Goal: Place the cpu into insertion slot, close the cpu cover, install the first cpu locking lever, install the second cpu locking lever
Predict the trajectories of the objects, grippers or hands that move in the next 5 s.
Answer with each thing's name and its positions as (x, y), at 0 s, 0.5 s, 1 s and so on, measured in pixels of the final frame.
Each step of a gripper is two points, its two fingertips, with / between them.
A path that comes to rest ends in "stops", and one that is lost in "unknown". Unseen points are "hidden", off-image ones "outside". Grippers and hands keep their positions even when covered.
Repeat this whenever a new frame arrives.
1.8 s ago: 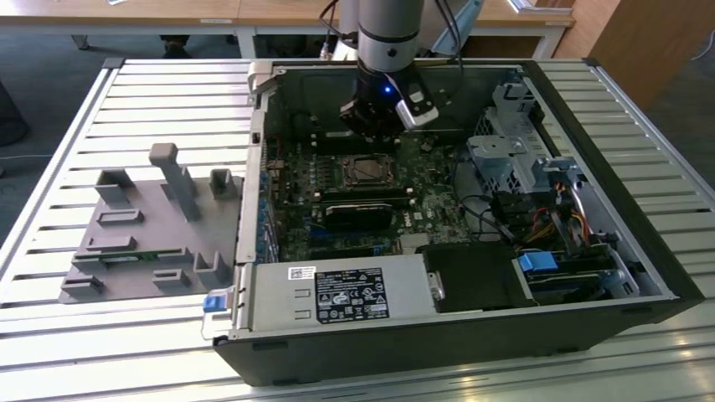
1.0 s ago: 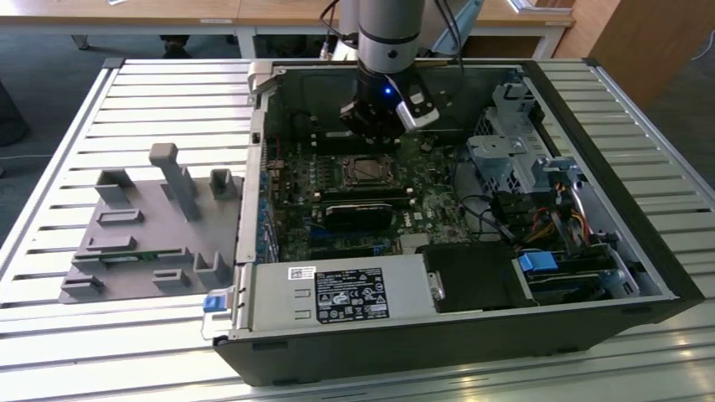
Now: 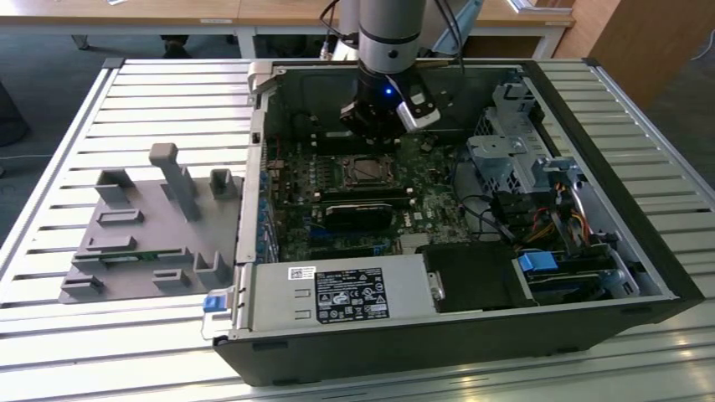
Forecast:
gripper: (377, 157)/(374, 157) (378, 151)/(375, 151) (379, 147)/(375, 147) (379, 149)/(376, 149) (380, 154)/(377, 154) (381, 160)/(378, 160) (382, 164)/(379, 164) (381, 168)/(378, 168) (382, 172)/(379, 173) (382, 174)/(379, 174) (383, 178)/(380, 178)

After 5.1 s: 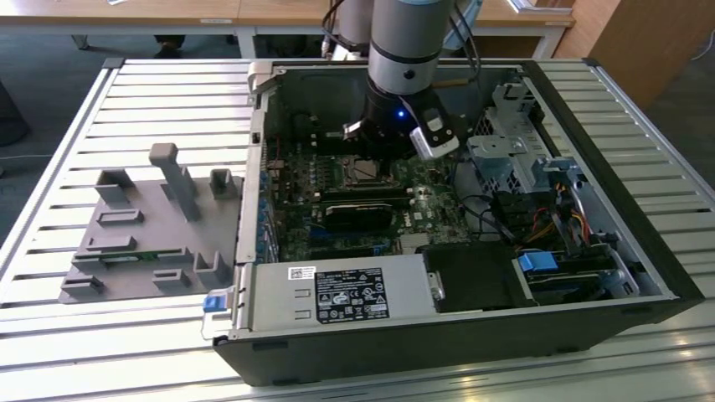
metal cpu locking lever: (389, 175) (384, 175) (379, 176) (376, 177) (375, 178) (373, 179) (371, 179) (369, 180) (368, 181) (368, 183) hidden
gripper: (383, 179)/(380, 179) (379, 181)/(376, 181) (368, 182)/(365, 182) (365, 183)/(362, 184) (364, 185)/(361, 185) (363, 185)/(359, 185) (358, 187)/(355, 187) (356, 189)/(353, 189) (355, 192)/(352, 192) stops

